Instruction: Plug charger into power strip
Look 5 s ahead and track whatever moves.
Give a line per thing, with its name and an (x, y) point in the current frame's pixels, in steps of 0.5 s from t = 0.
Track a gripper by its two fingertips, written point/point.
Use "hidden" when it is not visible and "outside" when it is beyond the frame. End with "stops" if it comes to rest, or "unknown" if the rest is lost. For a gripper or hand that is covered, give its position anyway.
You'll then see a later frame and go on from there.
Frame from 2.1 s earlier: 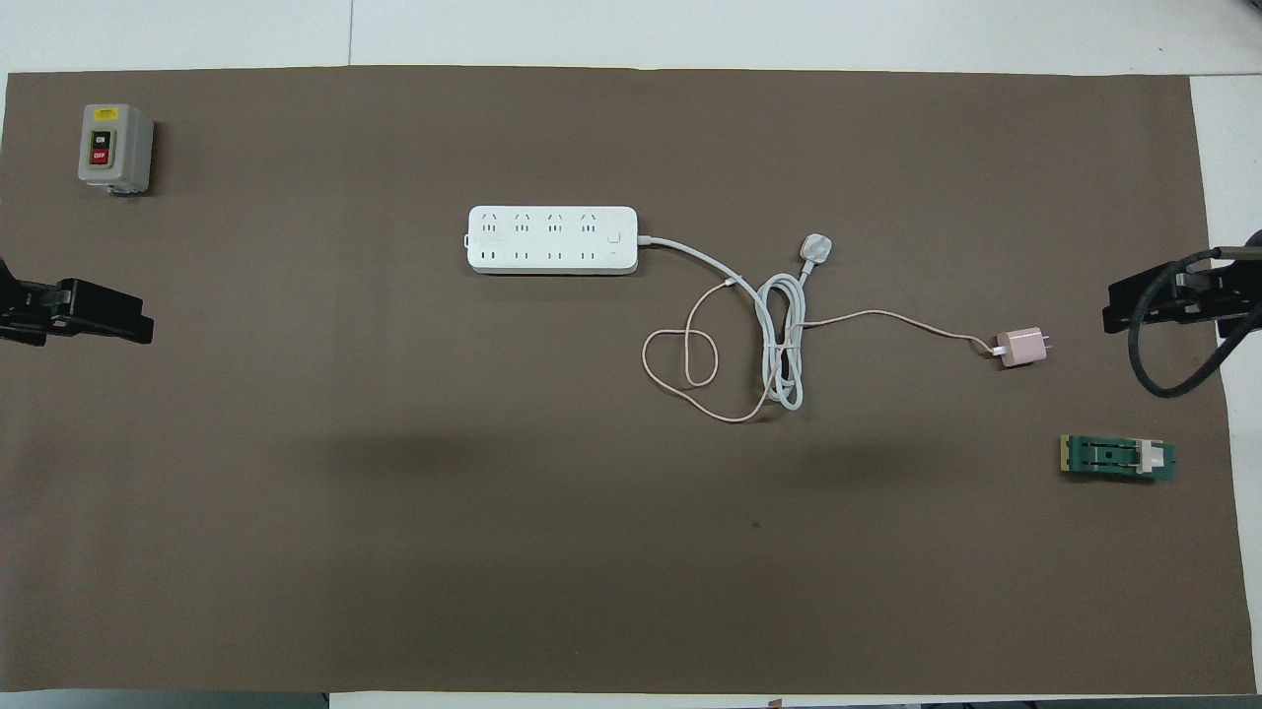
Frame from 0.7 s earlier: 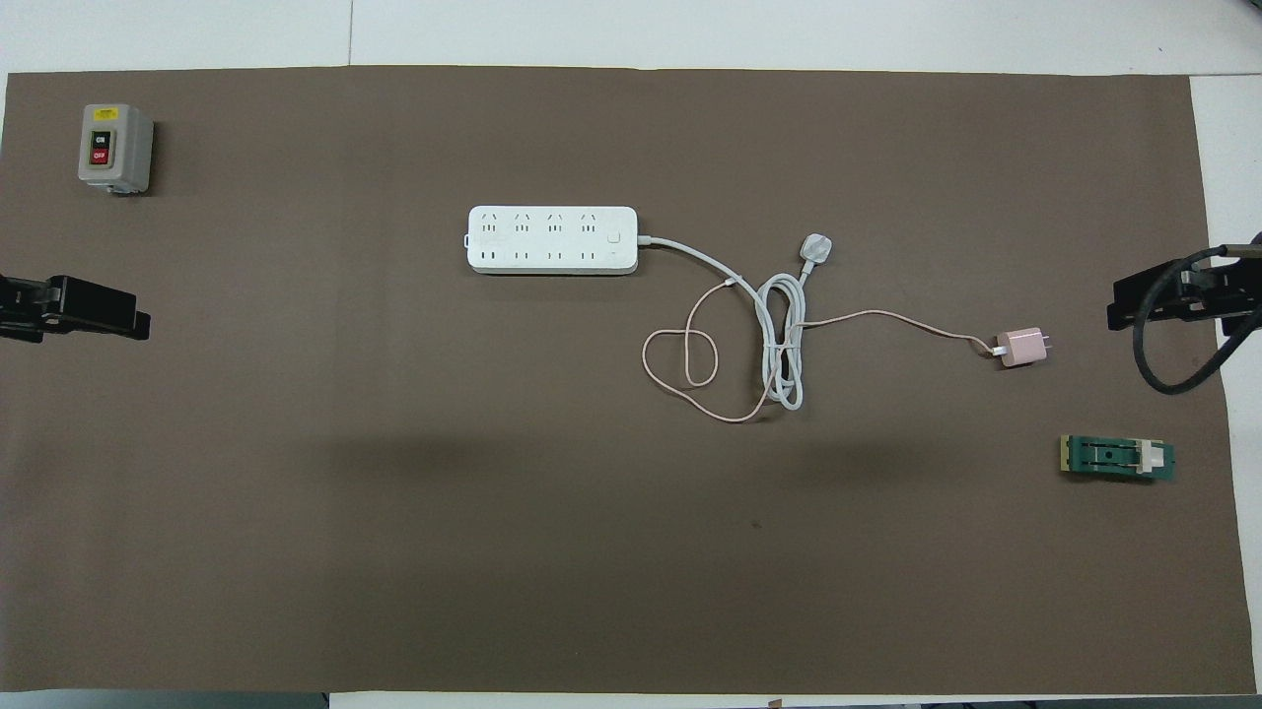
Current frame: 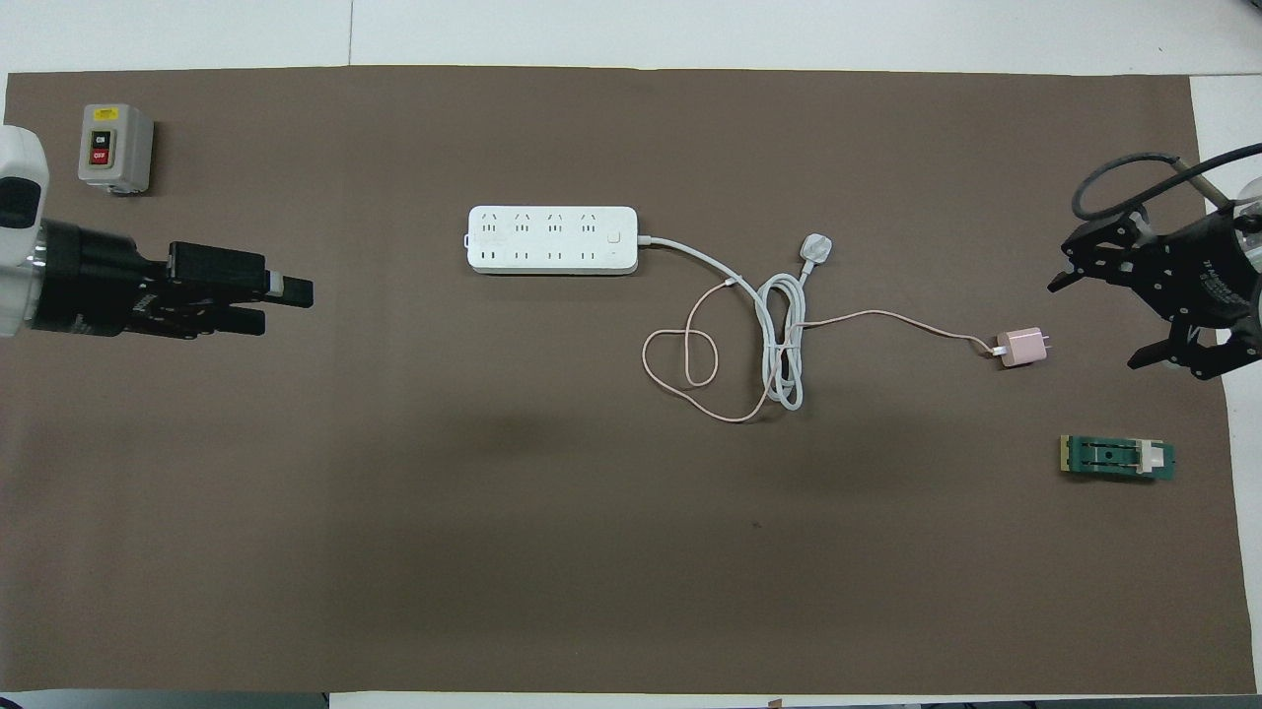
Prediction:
pink charger with cable: (1021, 347) (1021, 347) (1021, 347) (1021, 347) (1021, 347) (1021, 347) (1021, 347) (1016, 336) (1005, 311) (938, 294) (820, 283)
robot's left gripper: (303, 295)/(258, 322) (400, 267)/(389, 299) (470, 280)/(476, 301) (508, 269)/(522, 291) (520, 265)/(537, 289) stops
robot's right gripper: (1133, 355)/(1058, 285) (1120, 375)/(1076, 294) (1076, 374)/(1058, 295) (1066, 387)/(1047, 315) (1046, 382)/(1029, 314) (1043, 380)/(1027, 313) (1037, 382)/(1021, 317) (1020, 363)/(1013, 328) (1029, 339)/(1020, 300) (930, 327)/(919, 284) (813, 307)/(807, 263)

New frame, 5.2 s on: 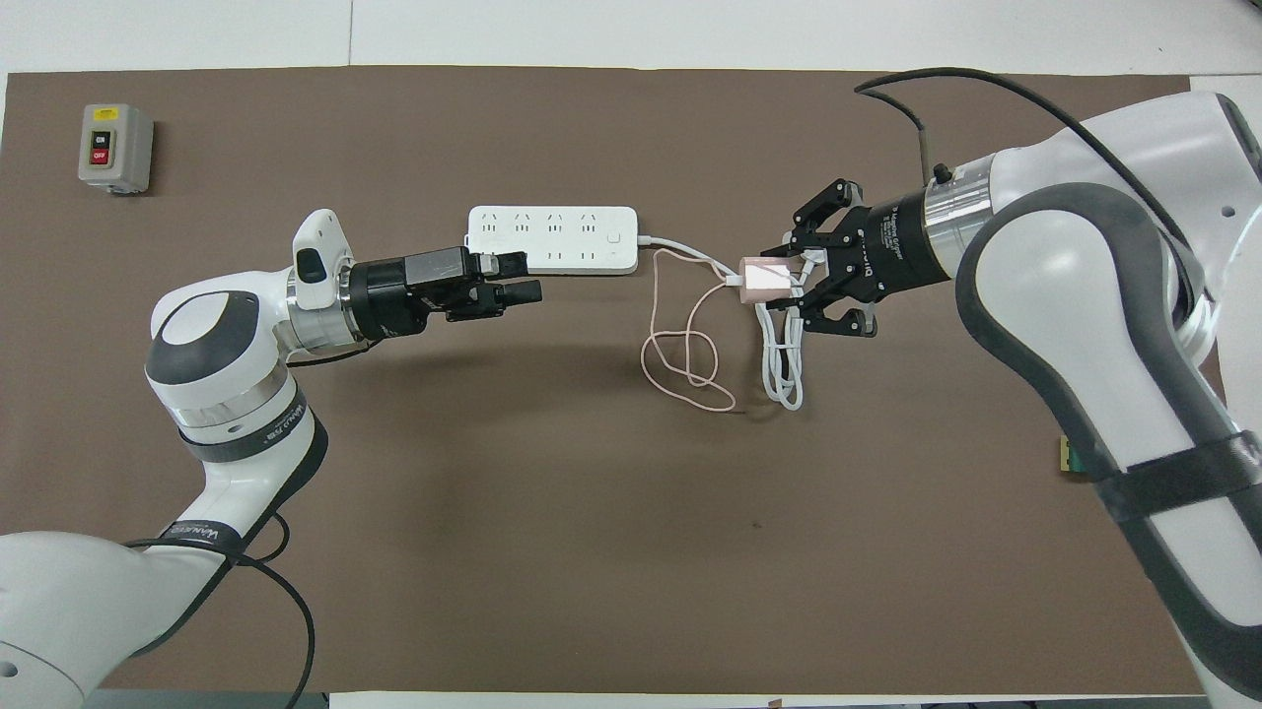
pink charger with cable: (765, 278) (665, 267) (607, 254) (581, 250) (560, 272) (558, 272) (555, 277) (555, 278) (557, 279) (558, 278) (551, 264)
robot's left gripper: (523, 261)/(537, 286) (534, 266)/(545, 288) (539, 267)/(549, 289) (539, 261)/(546, 282) (546, 260)/(552, 281) (544, 258)/(549, 279) (543, 257)/(546, 279) (544, 262)/(546, 283) (553, 269)/(553, 281) stops
robot's right gripper: (770, 304)/(766, 259) (669, 294)/(669, 249) (611, 280)/(612, 238) (588, 276)/(588, 233) (567, 296)/(566, 254) stops

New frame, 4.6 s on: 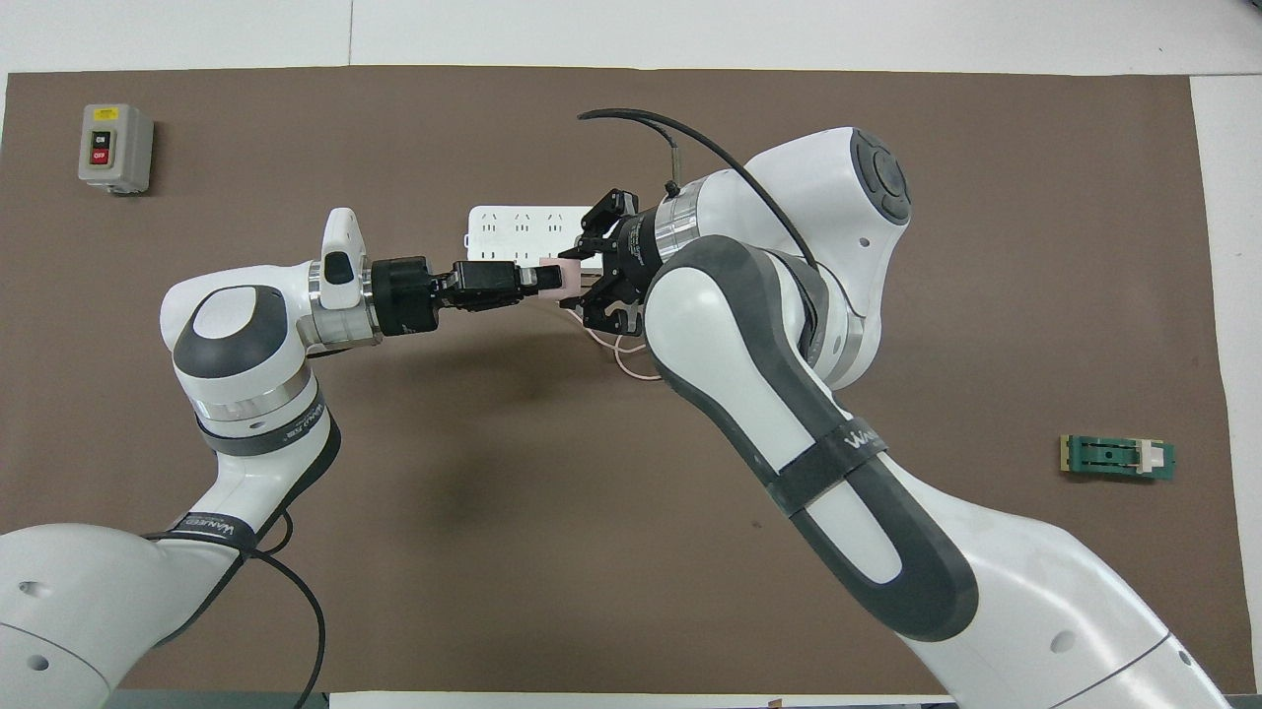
pink charger with cable: (558, 278) (550, 261) (524, 234) (474, 208) (407, 221) (343, 260) (314, 264) (294, 254) (298, 248) (321, 244) (332, 242)
robot's left gripper: (556, 272)/(555, 278) (554, 264)/(553, 269) (533, 237)/(531, 243) (469, 186)/(461, 194) (414, 217)/(401, 224) (344, 257)/(323, 263) (316, 264)/(294, 272) (300, 245)/(277, 257) (277, 241)/(253, 253) (330, 230)/(305, 246) (334, 226)/(314, 248)
robot's right gripper: (567, 301)/(566, 260) (572, 304)/(570, 252) (592, 318)/(585, 237) (704, 296)/(676, 212) (865, 300)/(807, 227) (1038, 298)/(951, 247) (1108, 318)/(1006, 288) (1125, 339)/(1019, 318) (1131, 352)/(1024, 336) stops

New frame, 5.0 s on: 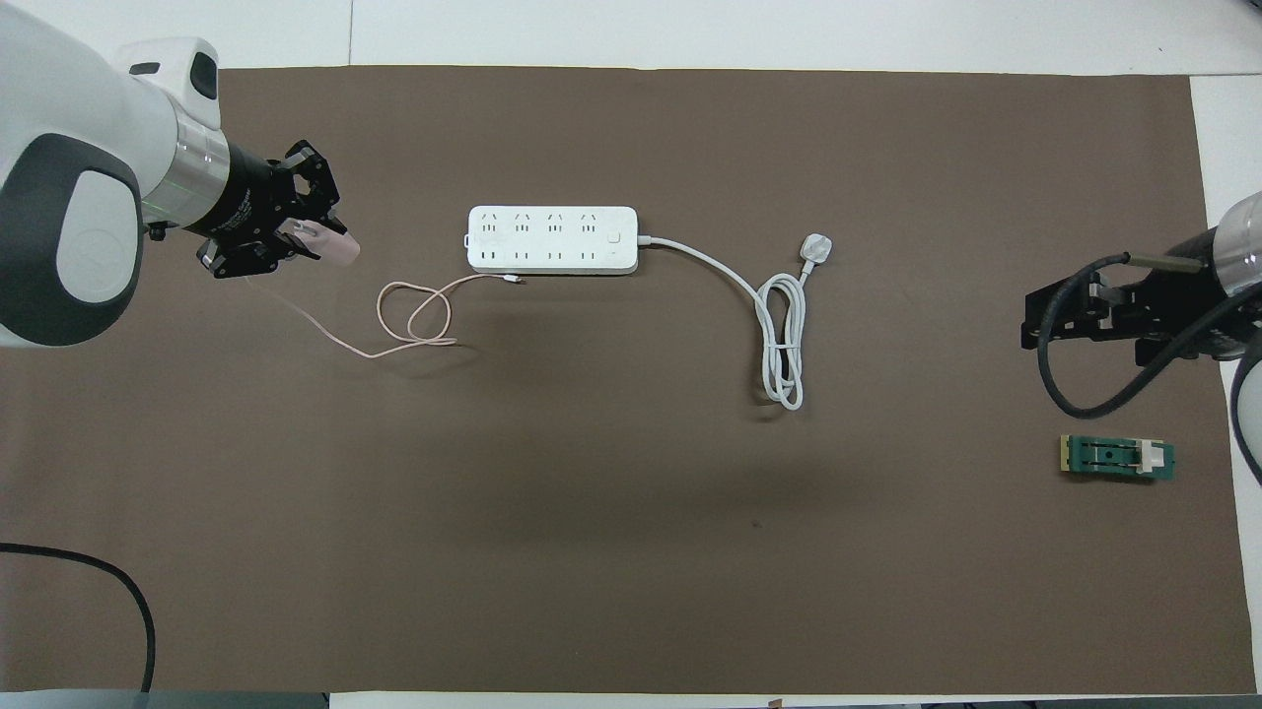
pink charger with cable: (329, 242) (369, 233) (428, 226) (454, 234) (457, 241) (467, 243) (479, 244) stops
robot's left gripper: (334, 227)/(314, 248) (351, 225)/(341, 251) (436, 208)/(431, 232) (450, 222)/(447, 245) (448, 235)/(444, 258) (466, 235)/(463, 258) (474, 234)/(472, 257) stops

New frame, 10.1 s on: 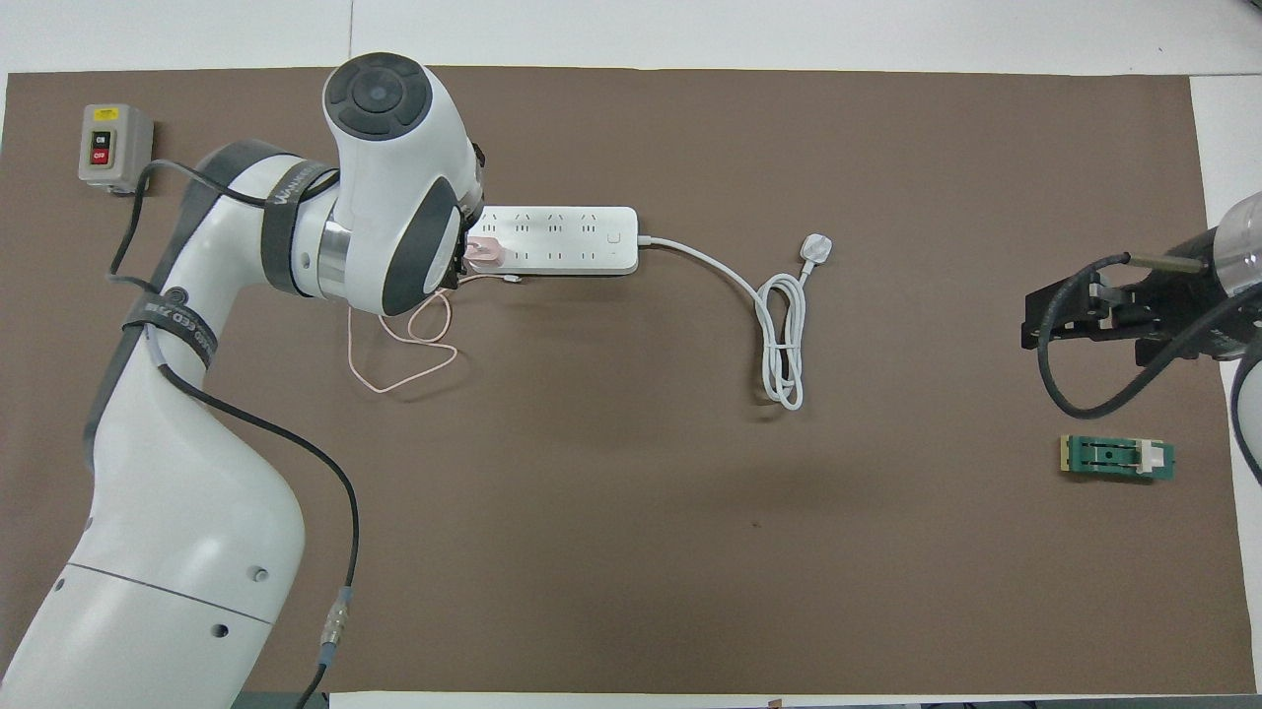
robot's left gripper: (472, 196)/(458, 267) (395, 174)/(357, 251) (279, 207)/(193, 261) (103, 301)/outside (72, 304)/outside (64, 316)/outside (73, 320)/outside (106, 324)/outside (116, 329)/(5, 340) (131, 329)/(21, 338) (133, 329)/(24, 337)

